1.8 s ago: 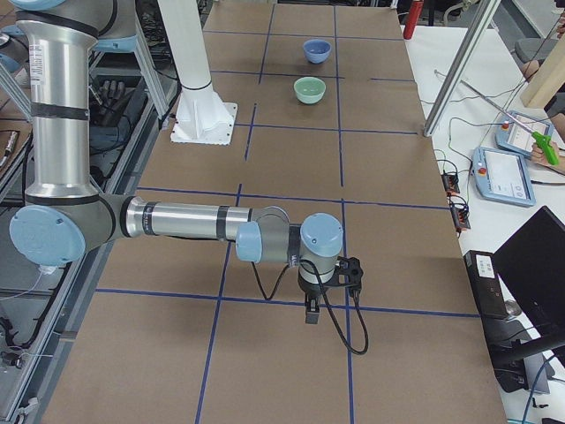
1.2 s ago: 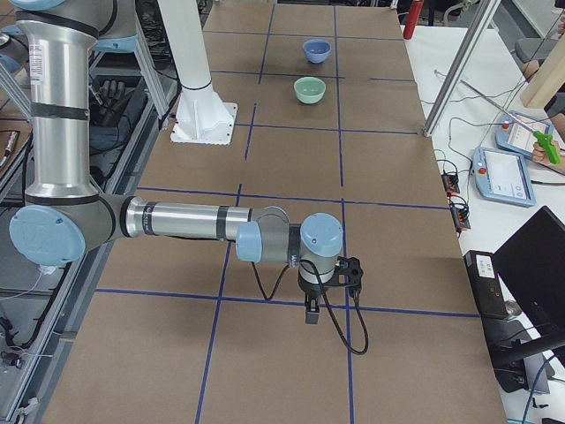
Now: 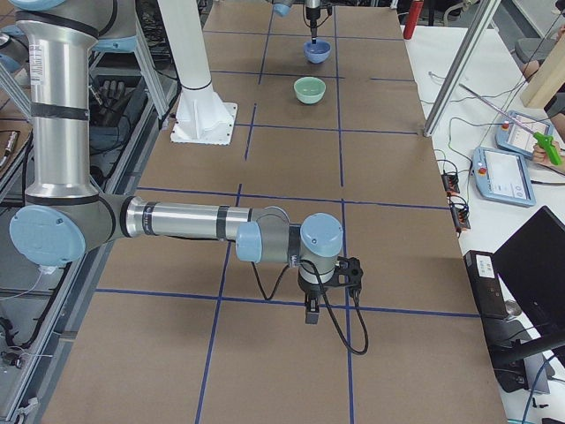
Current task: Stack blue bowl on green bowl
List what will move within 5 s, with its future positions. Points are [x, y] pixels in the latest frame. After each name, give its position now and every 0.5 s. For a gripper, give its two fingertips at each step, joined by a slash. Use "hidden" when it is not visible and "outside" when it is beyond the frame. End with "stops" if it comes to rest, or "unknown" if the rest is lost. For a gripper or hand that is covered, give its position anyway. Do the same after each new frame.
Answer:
blue bowl: [317, 50] [315, 50] [313, 49] [318, 29] [324, 5] [320, 15] [314, 31] [312, 47] [314, 63] [313, 76] [310, 83]
robot's left gripper: [311, 40]/[311, 48] [310, 46]/[310, 51] [310, 46]/[310, 46] [315, 21]/[315, 22] outside outside [306, 25]/[306, 25] [307, 51]/[307, 52] [308, 66]/[309, 66] [307, 71]/[307, 72] [306, 73]/[306, 73]

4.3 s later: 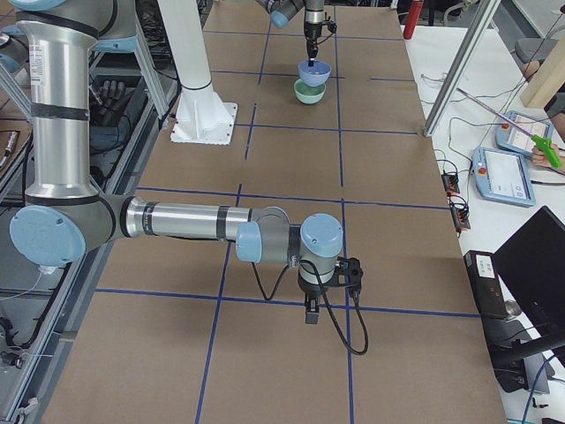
blue bowl: [314, 72] [312, 80] [310, 85] stops
robot's left gripper: [308, 70]/[308, 70] [306, 73]/[306, 73] [305, 71]/[307, 74] [311, 59]/[312, 64] [326, 27]/[324, 33] [328, 6]/[324, 14] outside/[317, 2] outside/[309, 4] stops

